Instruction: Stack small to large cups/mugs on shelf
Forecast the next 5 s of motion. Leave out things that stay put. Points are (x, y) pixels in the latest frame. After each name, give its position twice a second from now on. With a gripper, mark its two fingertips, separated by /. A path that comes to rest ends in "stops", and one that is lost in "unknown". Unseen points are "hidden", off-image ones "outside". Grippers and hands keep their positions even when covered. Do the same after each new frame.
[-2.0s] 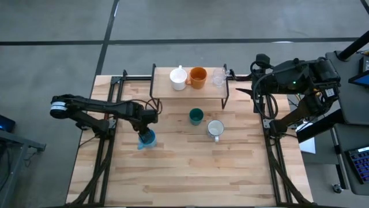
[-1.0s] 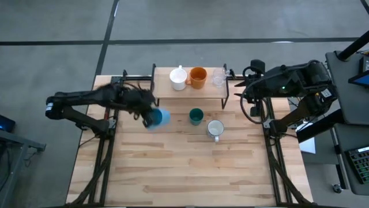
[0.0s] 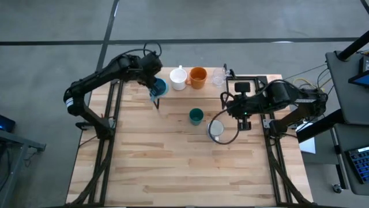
blue mug: (159, 88) (161, 86) (163, 84) (165, 82) (164, 83) (163, 82) (161, 80) stops
robot's left gripper: (155, 80)/(155, 80) (159, 78)/(159, 78) (159, 76)/(159, 77) (161, 74)/(162, 75) (160, 74)/(161, 75) (158, 72)/(160, 75) (154, 64)/(158, 68) (155, 58)/(159, 62) (145, 47)/(148, 52) (149, 71)/(150, 76) (149, 93)/(149, 100)
robot's right gripper: (231, 110)/(231, 105) (231, 113)/(231, 107) (231, 113)/(231, 107) (231, 113)/(231, 108) (231, 116)/(231, 110) (230, 116)/(230, 111) (230, 116)/(230, 111) (230, 116)/(230, 111) (226, 118)/(227, 113) (214, 120)/(217, 116) (200, 138)/(201, 134)

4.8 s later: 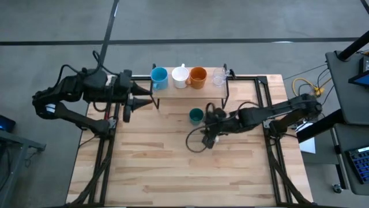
green cup: (196, 117) (196, 117) hidden hidden hidden hidden hidden hidden hidden (213, 86) (213, 86)
robot's right gripper: (200, 130)/(202, 126) (198, 134)/(198, 129) (195, 125)/(194, 121) (195, 124)/(195, 124) (202, 110)/(202, 110) (209, 94)/(209, 94) (214, 94)/(214, 94) (213, 93)/(213, 92) (214, 91)/(214, 88) (215, 69)/(216, 63) (231, 85)/(234, 78)

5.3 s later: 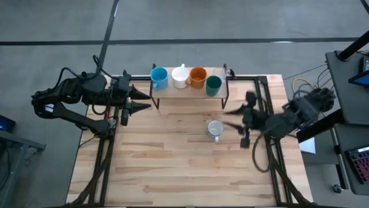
robot's right gripper: (223, 119)/(224, 112) (214, 142)/(215, 136) (219, 146)/(222, 141) (222, 145)/(225, 142) (216, 152)/(219, 149) (213, 146)/(217, 143) (213, 144)/(216, 141) (213, 141)/(217, 138) (212, 139)/(216, 136) (210, 140)/(213, 137) (207, 140)/(210, 137)

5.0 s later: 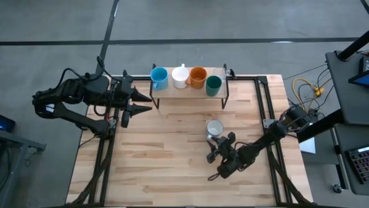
patterned white mug with dark rim: (214, 129) (214, 129) (213, 129) (213, 129) (213, 128) (213, 128) (214, 126) (213, 123) (213, 118) (207, 122) (201, 121)
robot's right gripper: (207, 140)/(210, 137) (207, 137)/(210, 134) (203, 140)/(205, 138) (202, 138)/(204, 136) (199, 139)/(202, 136) (201, 139)/(204, 136) (203, 135)/(206, 133) (199, 128)/(202, 126) (201, 121)/(201, 121) (198, 128)/(198, 128) (192, 129)/(192, 129)

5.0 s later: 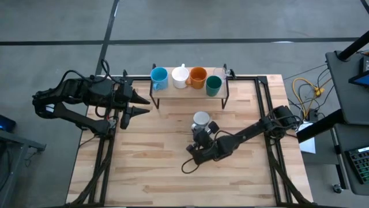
patterned white mug with dark rim: (201, 121) (197, 116) (193, 107) (190, 99) (188, 92) (190, 89) (190, 86) (190, 85) (188, 83) stops
robot's left gripper: (149, 102)/(149, 109) (149, 102)/(149, 109) (150, 104)/(150, 111) (149, 105)/(149, 111) (148, 104)/(148, 111) (146, 103)/(146, 109) (132, 89)/(131, 96) (126, 87)/(125, 94) stops
robot's right gripper: (192, 129)/(192, 129) (188, 125)/(188, 125) (182, 116)/(182, 116) (180, 107)/(180, 107) (181, 99)/(181, 99) (182, 97)/(182, 97) (182, 94)/(182, 94) (181, 91)/(181, 91) (179, 91)/(179, 91) stops

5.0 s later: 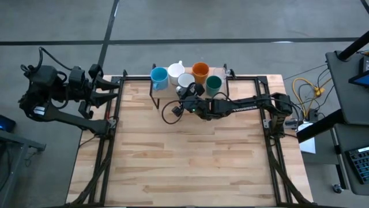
robot's left gripper: (128, 89)/(127, 96) (128, 89)/(126, 96) (128, 89)/(127, 96) (128, 89)/(127, 96) (114, 81)/(113, 88) (104, 82)/(104, 88) (120, 102)/(119, 108) (135, 110)/(135, 115) (144, 113)/(144, 116) (143, 111)/(143, 115) (149, 134)/(148, 138)
robot's right gripper: (177, 92)/(178, 92) (177, 94)/(178, 93) (180, 95)/(181, 93) (182, 94)/(184, 92) (197, 98)/(199, 96) (220, 98)/(220, 95) (216, 116)/(216, 114) (220, 123)/(221, 121) (226, 125)/(226, 123) (228, 123)/(228, 121) (229, 125)/(230, 123)

